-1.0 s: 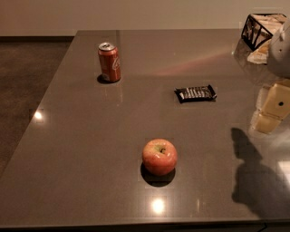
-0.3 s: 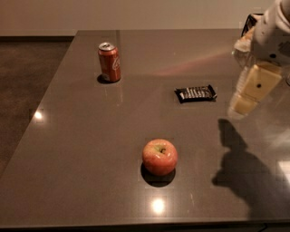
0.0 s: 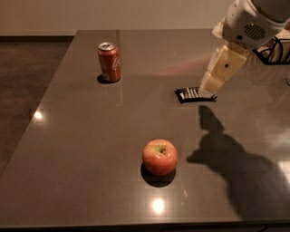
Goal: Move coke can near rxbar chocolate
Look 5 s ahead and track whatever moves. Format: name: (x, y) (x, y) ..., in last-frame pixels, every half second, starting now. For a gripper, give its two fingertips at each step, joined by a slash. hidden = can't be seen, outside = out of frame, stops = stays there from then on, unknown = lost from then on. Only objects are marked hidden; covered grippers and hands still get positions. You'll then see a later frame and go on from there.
red coke can: (110, 63) (110, 63) (110, 63) (110, 63) (110, 63) (110, 63) (110, 63) (110, 63) (115, 60) (129, 58) (145, 57)
robot gripper: (205, 94)/(213, 33) (170, 74)/(188, 24) (140, 63)/(164, 20) (119, 63)/(146, 24) (104, 68)/(133, 31) (98, 68)/(126, 33) (91, 68)/(120, 34) (96, 65)/(111, 46) (104, 60)/(114, 47) (118, 58)/(127, 44) (135, 56)/(142, 43)

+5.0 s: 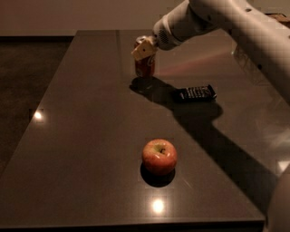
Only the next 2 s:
red coke can: (145, 57) (155, 63) (163, 68) (166, 72) (166, 72)
robot gripper: (135, 56)/(142, 43) (145, 62)/(152, 49) (154, 68)/(160, 54) (157, 71)/(164, 56) (156, 74)/(164, 55)

